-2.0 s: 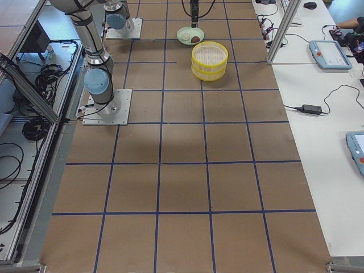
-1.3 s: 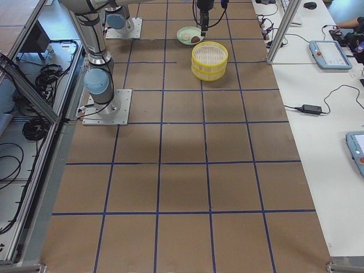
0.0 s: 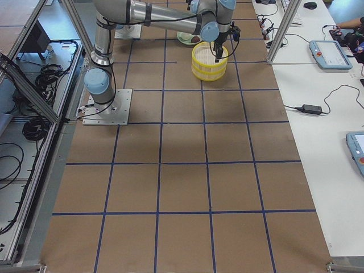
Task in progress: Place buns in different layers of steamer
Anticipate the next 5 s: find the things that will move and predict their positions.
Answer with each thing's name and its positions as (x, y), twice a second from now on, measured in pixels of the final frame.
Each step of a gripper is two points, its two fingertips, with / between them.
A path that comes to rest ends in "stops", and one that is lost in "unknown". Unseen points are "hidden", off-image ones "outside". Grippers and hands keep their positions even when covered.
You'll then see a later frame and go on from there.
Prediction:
yellow steamer top layer: (209, 57) (209, 58) (209, 58) (208, 59) (209, 57) (211, 68) (213, 84) (214, 92) stops
white bun: (185, 36) hidden hidden hidden hidden hidden (186, 36) (187, 35) (192, 30) (197, 27) hidden
robot's left gripper: (187, 3)/(188, 10) (183, 16)/(183, 22) (184, 23)/(180, 29) (187, 26)/(182, 32) (190, 28)/(185, 34) (190, 29)/(185, 35) (189, 32)/(187, 35) (189, 33)/(189, 33) (193, 29)/(193, 29) (200, 22)/(200, 22) (201, 31)/(201, 31)
robot's right gripper: (215, 51)/(216, 62) (210, 61)/(212, 70) (209, 66)/(210, 70) (209, 68)/(209, 69) (209, 68)/(209, 69) (215, 77)/(216, 79) (220, 97)/(221, 98) (220, 104)/(221, 105) stops

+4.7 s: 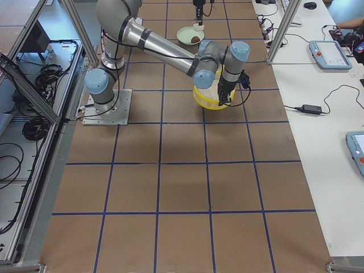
yellow steamer top layer: (214, 93) (214, 93) (213, 88) (212, 77) (211, 66) (209, 58) stops
robot's left gripper: (201, 24)/(201, 24) (204, 38)/(204, 38) (208, 45)/(208, 47) (206, 37)/(205, 44) (195, 28)/(196, 36) (191, 30)/(193, 37) (192, 33)/(196, 39) (195, 36)/(198, 42) (197, 38)/(198, 40) (201, 31)/(202, 32) (204, 23)/(205, 24)
robot's right gripper: (220, 104)/(220, 105) (219, 104)/(220, 105) (219, 104)/(220, 105) (219, 97)/(220, 98) (213, 77)/(213, 78) (208, 67)/(208, 68) (210, 66)/(210, 67) (208, 68)/(208, 69) stops

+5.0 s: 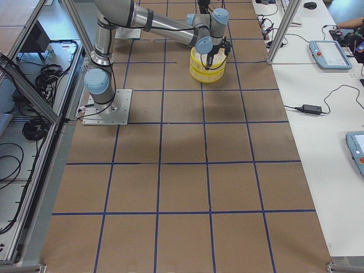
brown bun: hidden hidden hidden hidden hidden hidden (217, 58) (211, 60) (204, 62) stops
robot's left gripper: (204, 23)/(205, 24) (202, 19)/(203, 20) (195, 15)/(196, 17) (193, 15)/(194, 16) (195, 17)/(196, 18) (203, 21)/(203, 22) (214, 34)/(215, 35) (214, 35)/(215, 36) (214, 28)/(212, 30) (202, 8)/(200, 10) outside
robot's right gripper: (207, 68)/(207, 69) (207, 68)/(207, 69) (207, 68)/(207, 69) (207, 69)/(207, 69) (207, 69)/(207, 70) (211, 64)/(211, 73) (205, 45)/(205, 55) (194, 29)/(194, 39) (196, 31)/(197, 42) stops

